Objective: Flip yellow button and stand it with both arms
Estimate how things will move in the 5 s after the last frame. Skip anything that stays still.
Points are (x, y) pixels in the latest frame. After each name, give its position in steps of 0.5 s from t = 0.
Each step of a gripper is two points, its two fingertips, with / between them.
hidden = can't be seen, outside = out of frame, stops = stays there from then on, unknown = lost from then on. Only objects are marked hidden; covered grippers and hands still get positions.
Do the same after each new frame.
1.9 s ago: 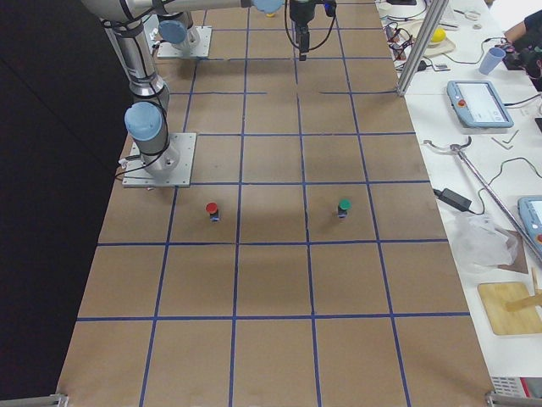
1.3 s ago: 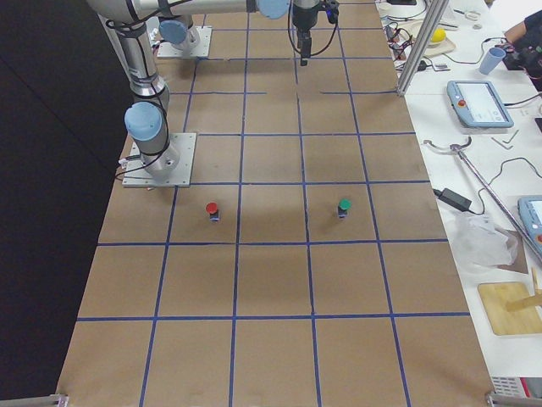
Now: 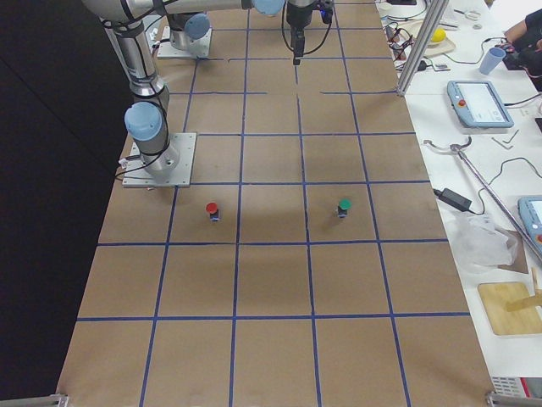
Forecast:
robot's left gripper: outside outside outside/(267, 4) (277, 1)/(268, 5) (274, 3)/(270, 4) (274, 5)/(271, 5) (266, 5)/(264, 2) (267, 3)/outside outside outside outside
robot's right gripper: (294, 47)/(296, 63) (297, 49)/(300, 66) (300, 51)/(302, 67) (300, 52)/(302, 68) (301, 51)/(303, 67) (305, 54)/(307, 70) (308, 51)/(310, 68) (315, 45)/(317, 64) (316, 35)/(311, 59) outside/(291, 20) outside

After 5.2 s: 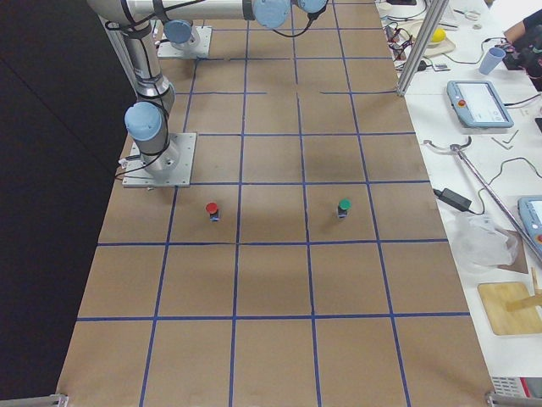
yellow push button: hidden hidden hidden hidden hidden hidden (285, 40) (294, 95) (301, 153) (289, 188) (279, 208)
robot's left gripper: outside outside outside outside outside outside outside outside (291, 6)/outside (292, 4)/(291, 5) outside
robot's right gripper: outside outside/(274, 5) outside outside outside outside (292, 26)/(289, 38) (304, 90)/(305, 101) (304, 148)/(309, 158) (289, 191)/(296, 199) (278, 202)/(286, 210)

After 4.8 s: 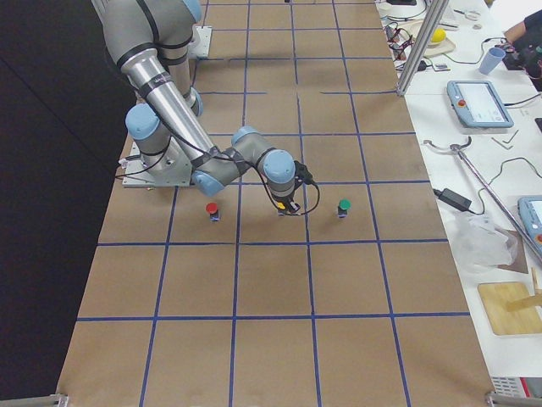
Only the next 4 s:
robot's left gripper: outside/(288, 1) outside outside outside outside outside outside outside outside
robot's right gripper: (281, 201)/(288, 209) (275, 199)/(283, 207) (275, 199)/(283, 206) (274, 201)/(281, 210) (268, 199)/(282, 217) (286, 178)/(300, 199) (307, 112)/(315, 134) (303, 60)/(305, 78) (297, 52)/(299, 67)

